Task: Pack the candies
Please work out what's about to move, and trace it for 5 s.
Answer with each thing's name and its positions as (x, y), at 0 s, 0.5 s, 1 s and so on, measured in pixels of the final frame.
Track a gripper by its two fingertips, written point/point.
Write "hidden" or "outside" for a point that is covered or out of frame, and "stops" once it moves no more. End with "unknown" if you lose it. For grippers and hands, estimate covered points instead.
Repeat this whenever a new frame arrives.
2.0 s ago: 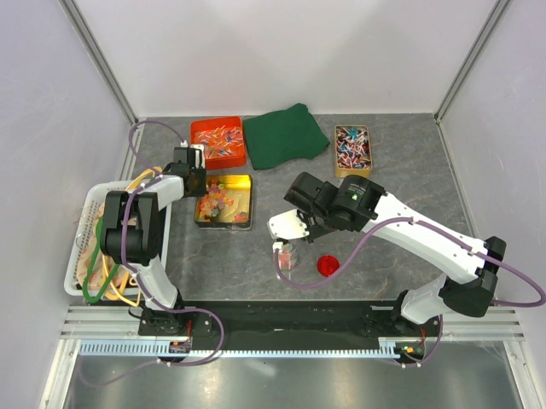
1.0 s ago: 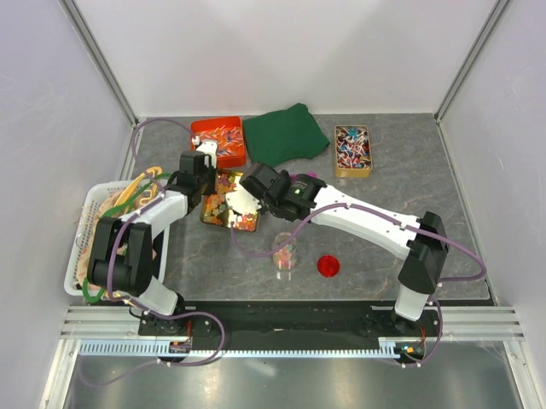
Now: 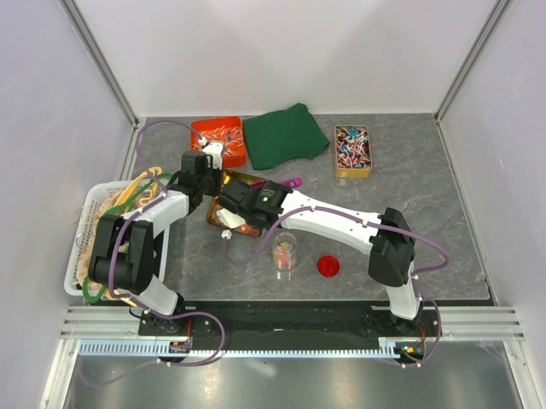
purple plastic scoop: (263, 188) (259, 194) (256, 200) (257, 201) (257, 204) (255, 214) (250, 210) (258, 200) (253, 203) (242, 210) (230, 214)
robot's left gripper: (223, 184)/(223, 184) (222, 185)/(222, 185) (224, 187)/(224, 187) (225, 188)/(225, 188) (226, 190)/(226, 190) (225, 190)/(225, 190) (219, 190)/(219, 190) (217, 190)/(217, 190) (215, 190)/(215, 190) (211, 190)/(211, 190) (207, 192)/(207, 192)
robot's right gripper: (277, 190)/(273, 184) (274, 195)/(270, 189) (270, 200)/(266, 194) (271, 201)/(267, 195) (270, 203)/(266, 198) (267, 215)/(263, 210) (260, 209)/(256, 204) (271, 196)/(267, 191) (264, 203)/(260, 198) (252, 209)/(248, 204) (240, 214)/(236, 209)

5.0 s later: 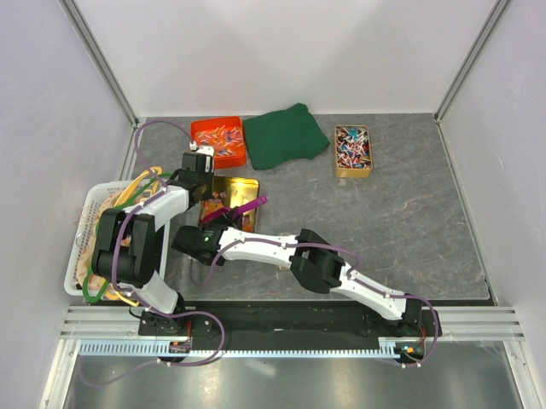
purple plastic scoop: (230, 213) (228, 218) hidden hidden hidden hidden hidden hidden hidden hidden (237, 223)
robot's right gripper: (240, 213)/(236, 208) (237, 223)/(235, 217) (235, 227)/(234, 221) (233, 225)/(233, 219) (237, 225)/(237, 219) (242, 227)/(242, 220) stops

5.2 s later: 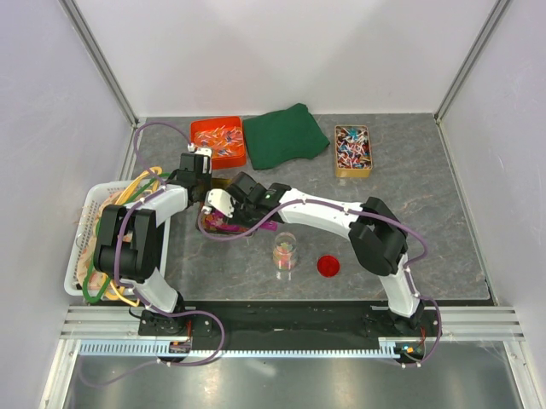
purple plastic scoop: (237, 223) (240, 215) (247, 214) (269, 201) (292, 200) (313, 229) (324, 238) (325, 238) (324, 238) (320, 236) (316, 233)
robot's right gripper: (244, 226)/(246, 219) (248, 224)/(250, 217) (258, 218)/(259, 211) (282, 194)/(284, 186) (304, 204)/(306, 196) (327, 233)/(327, 225) (340, 242)/(340, 235) (338, 241)/(336, 233) (336, 237)/(334, 229) (333, 232)/(331, 224) (330, 229)/(327, 221)

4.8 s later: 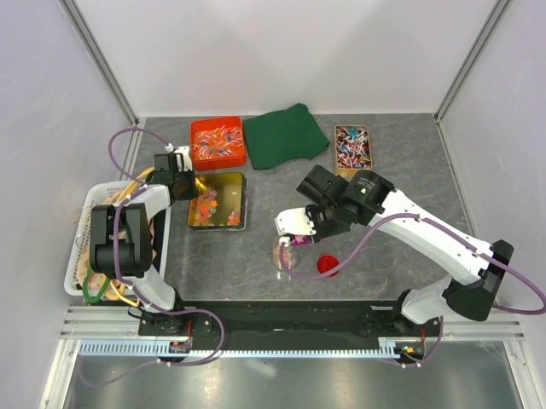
gold candy tin: (218, 201) (218, 201) (218, 201) (218, 201) (218, 201) (221, 203) (225, 204) stops
purple plastic scoop: (317, 233) (315, 233) (312, 235) hidden hidden hidden hidden (298, 175) (295, 168) (292, 171) (293, 174)
robot's left gripper: (197, 192)/(197, 192) (197, 192)/(197, 192) (197, 192)/(197, 192) (197, 192)/(197, 192) (197, 193)/(197, 193) (203, 192)/(204, 192) (204, 192)/(219, 194) (225, 163)/(243, 171) (248, 164)/(254, 168) (263, 165)/(265, 167) (273, 173)/(273, 173)
robot's right gripper: (331, 229)/(328, 221) (330, 229)/(327, 221) (327, 228)/(324, 221) (327, 227)/(323, 219) (330, 219)/(327, 211) (339, 206)/(338, 198) (321, 199)/(321, 190) (310, 186)/(313, 179) (306, 177)/(309, 170) (296, 184)/(298, 177) (297, 184)/(299, 177)

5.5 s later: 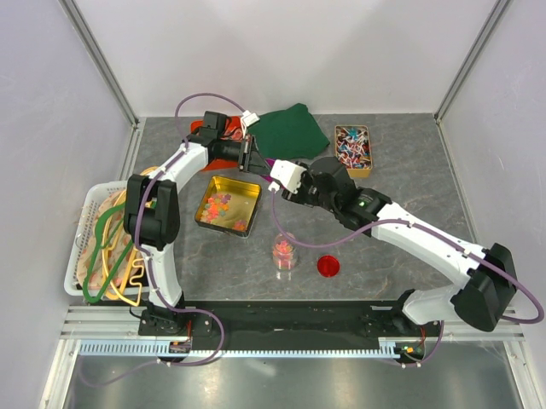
gold candy tin: (228, 205) (228, 205) (228, 205) (228, 205) (228, 205) (228, 205) (228, 205) (228, 205) (228, 205) (228, 207) (236, 189)
robot's left gripper: (276, 176)/(276, 176) (279, 178)/(279, 178) (279, 178)/(279, 178) (263, 167)/(265, 167) (237, 170)/(244, 171) (216, 183)/(229, 186) (201, 176)/(217, 180) (203, 183)/(215, 186) (209, 188)/(214, 189) (216, 187)/(216, 187) (223, 167)/(223, 167)

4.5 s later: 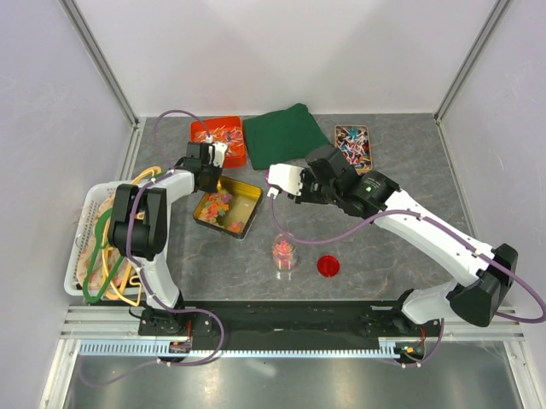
gold candy tin: (228, 207) (236, 190) (236, 184) (237, 183) (237, 183) (237, 184) (236, 185) (237, 189) (238, 192) stops
purple plastic scoop: (300, 181) (293, 183) (280, 183) (263, 185) (254, 190) (247, 197) (241, 202) (240, 206) (240, 209) (239, 212) hidden
robot's left gripper: (215, 187)/(215, 187) (223, 168)/(223, 168) (212, 165)/(212, 165) (209, 162)/(209, 162) (211, 164)/(211, 164) (212, 164)/(212, 164) (211, 166)/(211, 166) (203, 171)/(203, 171) (208, 173)/(208, 173) (215, 177)/(215, 177) (215, 176)/(215, 176)
robot's right gripper: (306, 188)/(308, 180) (300, 190)/(300, 181) (290, 182)/(289, 174) (273, 188)/(270, 181) (272, 190)/(268, 183) (264, 198)/(259, 192) (257, 206)/(254, 200) (249, 208)/(248, 201) (246, 210)/(243, 204) (247, 214)/(244, 208) (248, 215)/(248, 208)

